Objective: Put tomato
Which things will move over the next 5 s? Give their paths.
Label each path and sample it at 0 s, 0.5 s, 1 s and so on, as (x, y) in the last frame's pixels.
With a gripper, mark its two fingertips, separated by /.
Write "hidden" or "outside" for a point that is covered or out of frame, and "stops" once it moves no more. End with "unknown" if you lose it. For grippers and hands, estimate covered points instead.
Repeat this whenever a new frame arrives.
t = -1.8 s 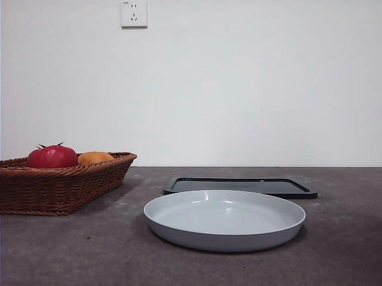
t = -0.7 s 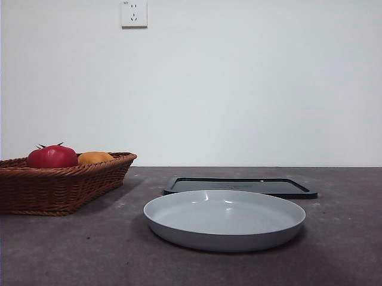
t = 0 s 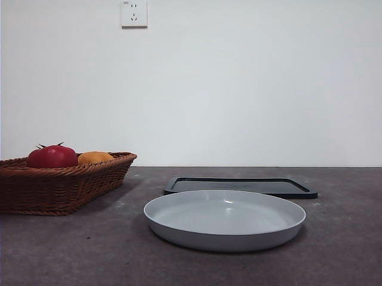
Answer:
red tomato: (53, 167) (53, 167) (53, 167) (53, 167) (53, 167) (53, 167) (53, 168) (50, 168) (76, 114) (134, 90) (188, 140)
left gripper: outside outside (59, 33)/(72, 16) (43, 61)/(89, 7) (32, 88)/(82, 53) (26, 137)/(77, 131) (35, 171)/(82, 168) (35, 172)/(79, 170) (56, 118)/(106, 117) (111, 95)/(165, 92) (165, 143)/(223, 145)
right gripper: outside outside (284, 30)/(300, 47) (264, 12)/(318, 65) (264, 12)/(318, 64) (264, 12)/(319, 65) (265, 13)/(320, 68) (266, 14)/(322, 70) (267, 15)/(323, 70) (279, 32)/(340, 77) (288, 44)/(354, 86)

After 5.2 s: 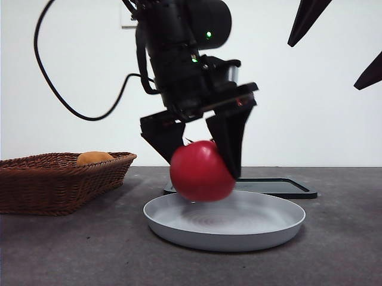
red tomato: (202, 171) (215, 187) (215, 191) (218, 194) (218, 195) (218, 194) (218, 194) (220, 194) (223, 184) (227, 125) (230, 161)
left gripper: (180, 173)/(238, 178) (192, 188)/(250, 195) (196, 165)/(254, 161) (155, 62)/(212, 38) (44, 30)/(94, 0) outside outside outside outside outside outside
right gripper: (289, 45)/(356, 88) (288, 42)/(353, 89) (288, 41)/(352, 89) (287, 41)/(351, 88) (273, 38)/(334, 87) (219, 84)/(282, 121) (197, 157)/(260, 168) (186, 195)/(249, 196) (190, 194)/(248, 185) (203, 130)/(248, 128) (211, 166)/(247, 163)

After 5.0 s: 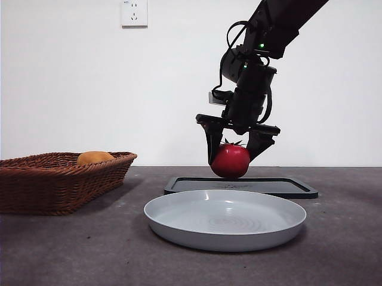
red tomato: (230, 161) (230, 167) stops
right gripper: (211, 166)/(247, 163) (211, 171)/(247, 168) (210, 129)/(251, 134) (218, 34)/(265, 39) outside outside outside outside outside outside outside

